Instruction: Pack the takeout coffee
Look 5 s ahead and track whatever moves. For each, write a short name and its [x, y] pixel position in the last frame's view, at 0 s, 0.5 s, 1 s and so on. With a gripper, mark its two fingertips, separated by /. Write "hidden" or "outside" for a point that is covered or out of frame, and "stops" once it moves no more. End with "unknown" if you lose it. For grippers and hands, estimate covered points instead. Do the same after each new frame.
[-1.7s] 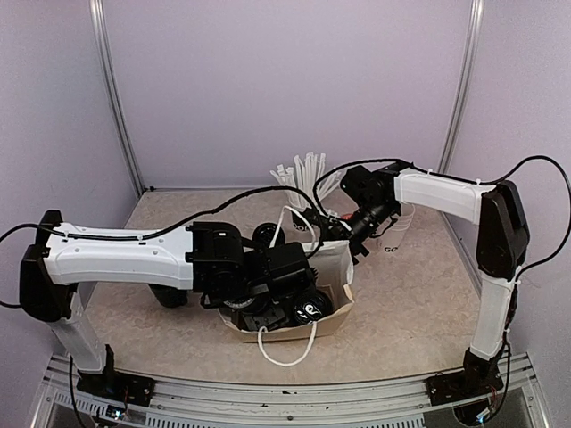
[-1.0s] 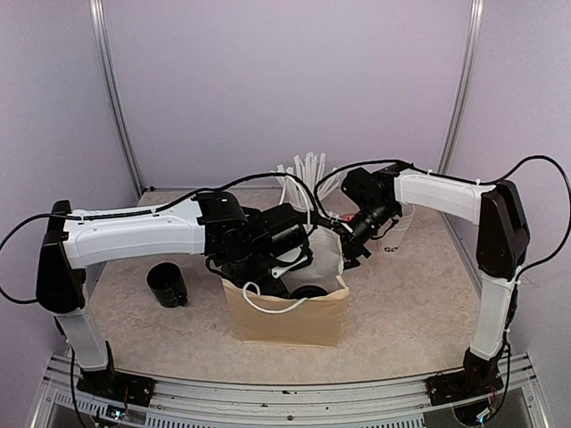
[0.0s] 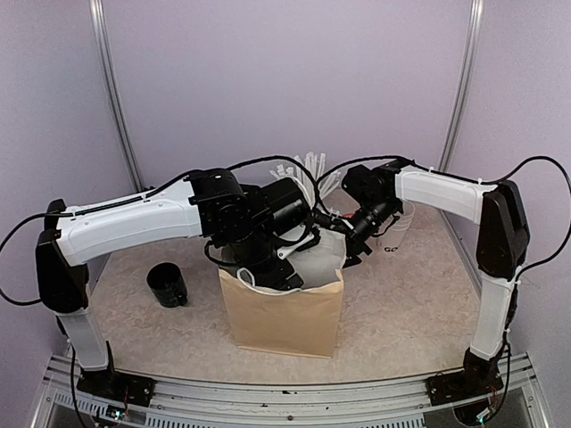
white paper-wrapped straw: [320, 194] [320, 194] [320, 194] [320, 194] [320, 194] [320, 194] [320, 194] [329, 186] [356, 223] [379, 287] [385, 300]
robot's left gripper: [266, 266]/[290, 298] [271, 245]/[298, 277] [262, 199]/[293, 233] [211, 140]/[246, 161] [187, 158]/[217, 168] [185, 148]/[216, 157] [185, 148]/[216, 157] [187, 149]/[217, 159] [186, 152]/[217, 163] [183, 153]/[213, 164] [178, 155]/[210, 166]
robot's right gripper: [325, 272]/[318, 261] [327, 254]/[322, 243] [336, 207]/[336, 195] [349, 156]/[354, 151] [344, 174]/[350, 171] [340, 182]/[345, 180] [339, 183]/[341, 183] [343, 181]/[343, 180] [366, 131]/[366, 131] [373, 132]/[374, 125] [389, 288]/[394, 277]

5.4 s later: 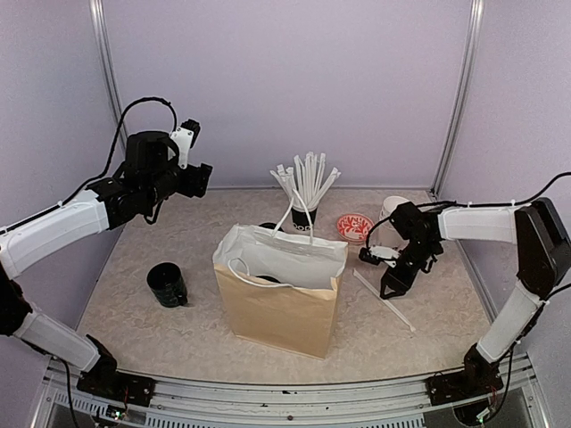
white paper-wrapped straw: [385, 300] [384, 294] [370, 190] [320, 180] hidden hidden hidden hidden hidden hidden hidden
robot's left gripper: [178, 158]/[210, 170] [179, 160]/[210, 171] [179, 162]/[211, 173] [179, 160]/[210, 172] [179, 161]/[210, 172] [177, 161]/[212, 175] [177, 159]/[212, 172] [181, 161]/[214, 175] [184, 164]/[217, 179] stops
robot's right gripper: [382, 297]/[388, 286] [375, 293]/[376, 293] [360, 210]/[360, 209] [318, 164]/[318, 164] [302, 232]/[293, 220] [343, 145]/[345, 139] [337, 178]/[342, 176] [330, 154]/[335, 152] [322, 162]/[328, 160] [321, 164]/[323, 163] [319, 158]/[319, 158]

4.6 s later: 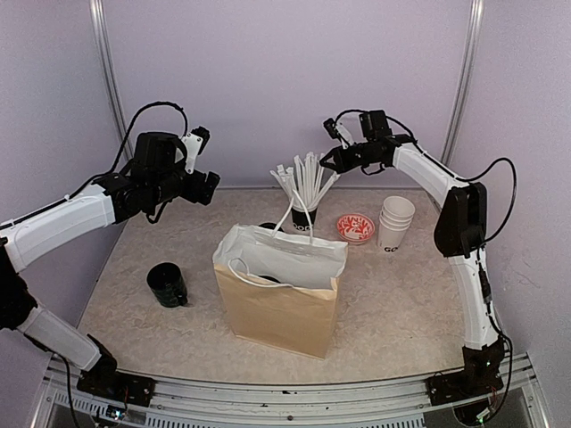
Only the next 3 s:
white paper-wrapped straw: [316, 189] [317, 180] [318, 141] [311, 141] [287, 206] [279, 241] [279, 243]
robot's left gripper: [185, 165]/[217, 180] [185, 167]/[218, 181] [185, 168]/[218, 183] [180, 166]/[213, 182] [178, 166]/[212, 181] [177, 165]/[211, 180] [158, 149]/[196, 157]
robot's right gripper: [321, 164]/[322, 164] [321, 141]/[321, 141] [350, 80]/[350, 80] [308, 93]/[308, 93] [269, 181]/[269, 180] [296, 153]/[295, 124] [382, 134]/[408, 116]

